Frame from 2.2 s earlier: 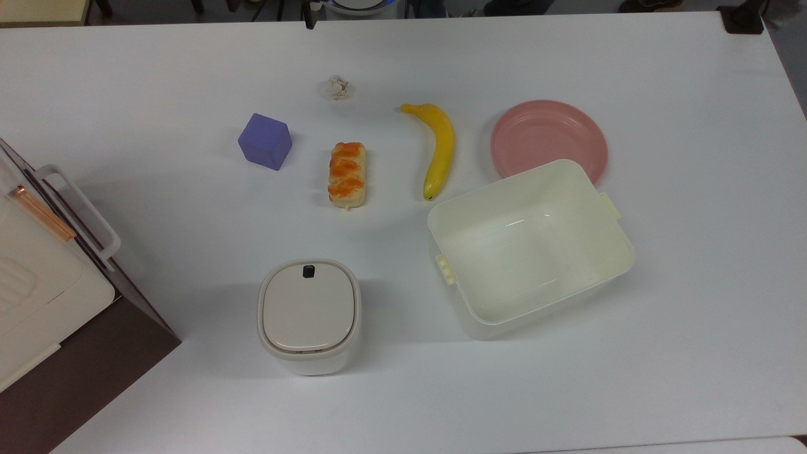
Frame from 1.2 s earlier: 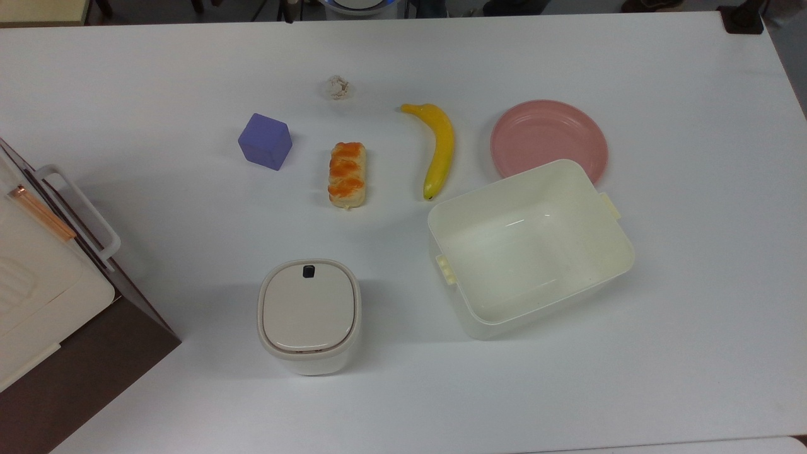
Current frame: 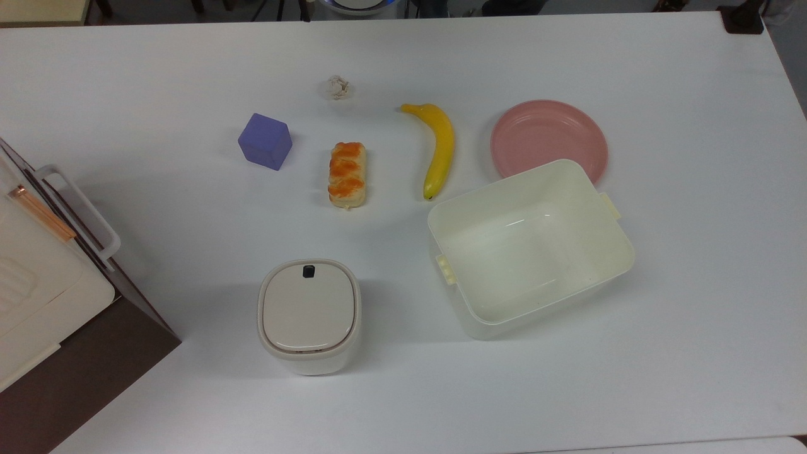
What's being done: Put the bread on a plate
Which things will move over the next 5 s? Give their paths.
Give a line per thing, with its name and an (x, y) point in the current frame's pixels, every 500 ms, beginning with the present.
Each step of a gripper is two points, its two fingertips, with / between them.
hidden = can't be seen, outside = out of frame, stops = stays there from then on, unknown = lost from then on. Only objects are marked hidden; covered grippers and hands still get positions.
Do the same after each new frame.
gripper: (235, 8)/(305, 19) (250, 7)/(320, 17) (245, 6)/(316, 17) (251, 5)/(323, 8) (289, 46)/(355, 46) (297, 95)/(355, 93) (299, 121)/(354, 118) (298, 141)/(349, 135) (315, 151)/(366, 143) (321, 154)/(371, 145) (324, 161)/(362, 153)

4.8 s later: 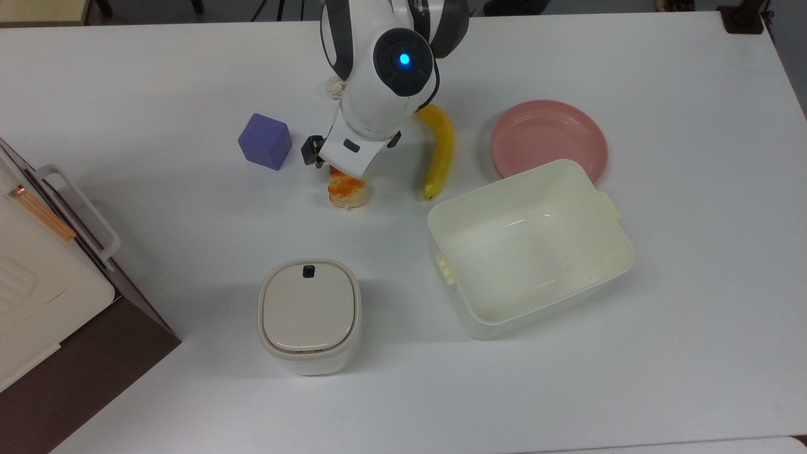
golden bread roll: (348, 174) (348, 176) (366, 153) (466, 113) (506, 121) (534, 131) (551, 141) stops
gripper: (319, 159)/(367, 150) (335, 161)/(349, 158) (358, 139)/(365, 138) (458, 97)/(463, 95) (504, 99)/(509, 96) (526, 121)/(531, 119) (539, 132)/(547, 129) (525, 139)/(564, 124) (468, 119)/(523, 115) (294, 70)/(362, 83) outside

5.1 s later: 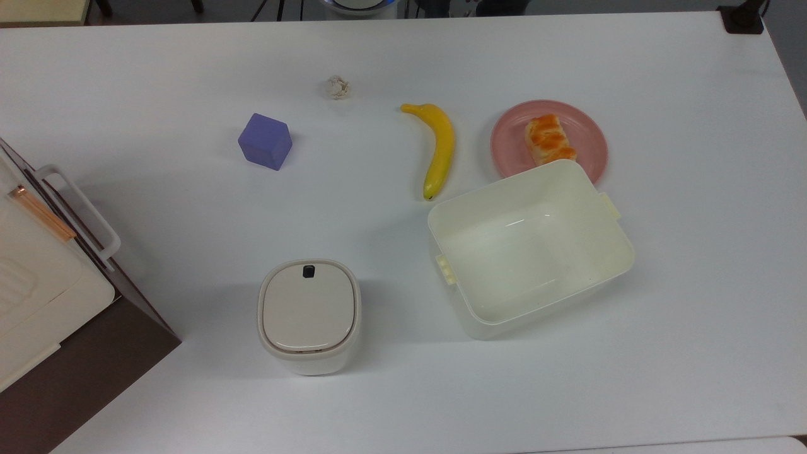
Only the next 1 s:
gripper: outside outside/(282, 13) outside/(282, 14)

